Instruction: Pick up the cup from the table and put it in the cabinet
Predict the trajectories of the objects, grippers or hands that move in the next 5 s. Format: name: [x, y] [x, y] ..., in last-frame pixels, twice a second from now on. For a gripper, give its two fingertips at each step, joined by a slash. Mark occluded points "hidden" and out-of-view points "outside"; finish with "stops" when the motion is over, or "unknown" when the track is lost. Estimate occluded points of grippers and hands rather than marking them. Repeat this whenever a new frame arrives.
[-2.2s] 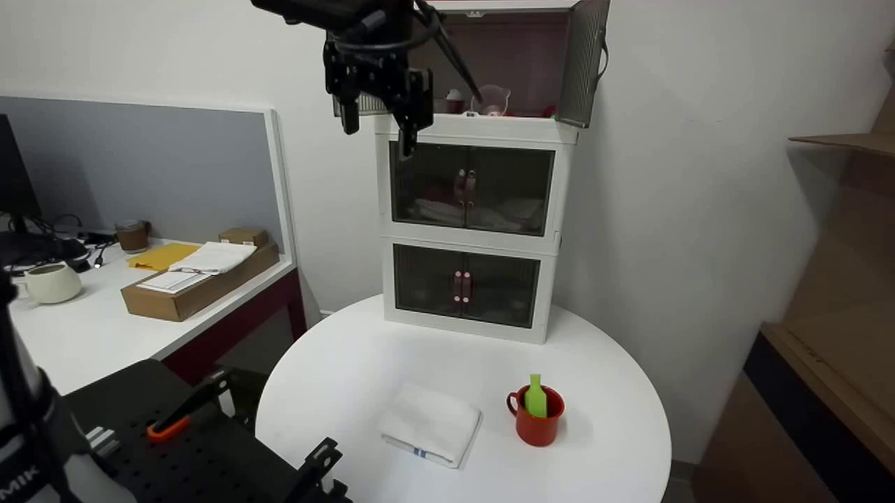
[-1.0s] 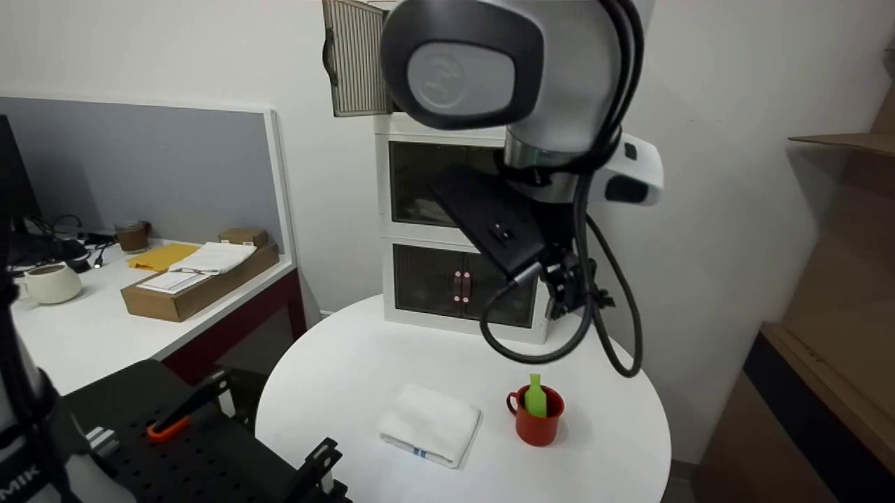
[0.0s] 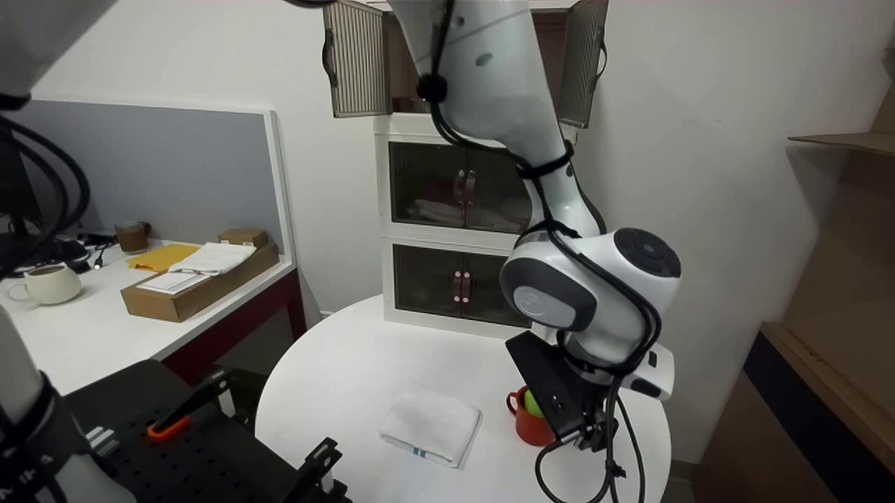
red mug: [536, 415] [536, 415] [536, 415] [536, 415] [536, 415] [536, 415] [536, 415] [535, 415] [531, 414] [517, 389] [478, 349]
green plastic utensil: [536, 397] [536, 397] [536, 397] [536, 397] [536, 397] [536, 397] [536, 397] [536, 397] hidden hidden [485, 328]
gripper: [579, 442]/[549, 393] [587, 478]/[560, 430] [600, 461]/[572, 417] [598, 440]/[571, 399] [594, 410]/[568, 371] [585, 412]/[559, 371] [579, 432]/[551, 390] [576, 452]/[548, 411] [558, 442]/[545, 424] [540, 412]/[539, 409] [503, 370]/[500, 368]

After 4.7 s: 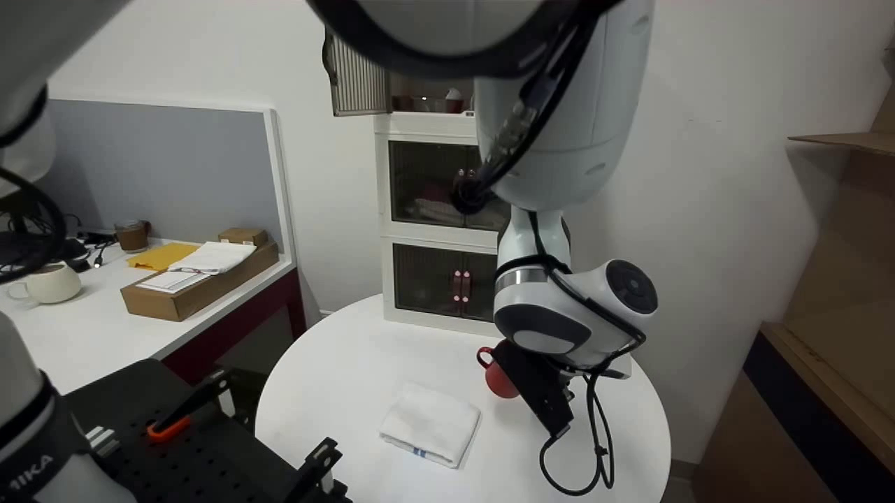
red mug: [506, 370] [463, 324] [451, 228] [469, 147] [501, 89] [519, 77] [517, 87] [521, 94] [524, 100] stops
green plastic utensil: hidden [468, 303] [452, 206] [469, 124] [501, 68] hidden hidden hidden hidden hidden [521, 99]
gripper: [528, 389]/[526, 387] [487, 345]/[485, 343] [475, 230]/[473, 229] [494, 122]/[491, 122] [529, 84]/[527, 84] [542, 75]/[539, 74] [532, 86]/[530, 84] [537, 90]/[535, 89] [544, 101]/[543, 100] [550, 106]/[533, 95] [549, 95]/[519, 76]

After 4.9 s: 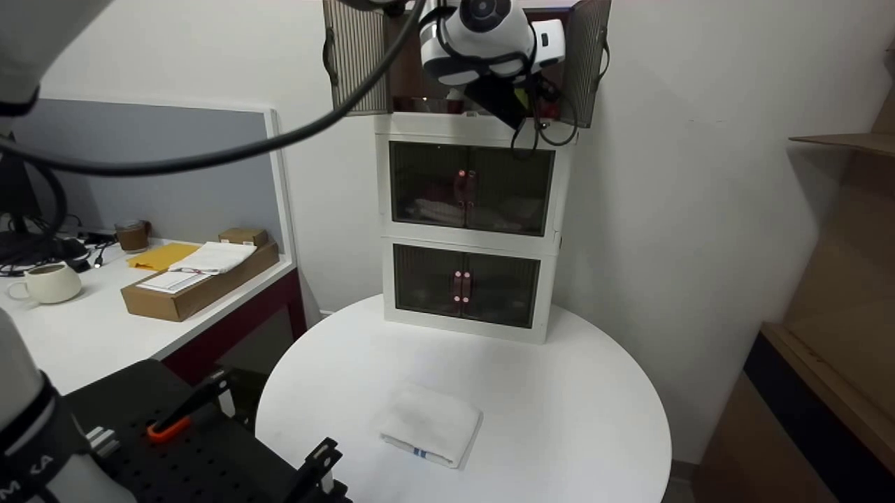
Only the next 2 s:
gripper: [550, 98]/[522, 81] [541, 98]/[508, 77] [536, 81]/[498, 57] [538, 166]/[497, 128] [537, 332]/[492, 272]

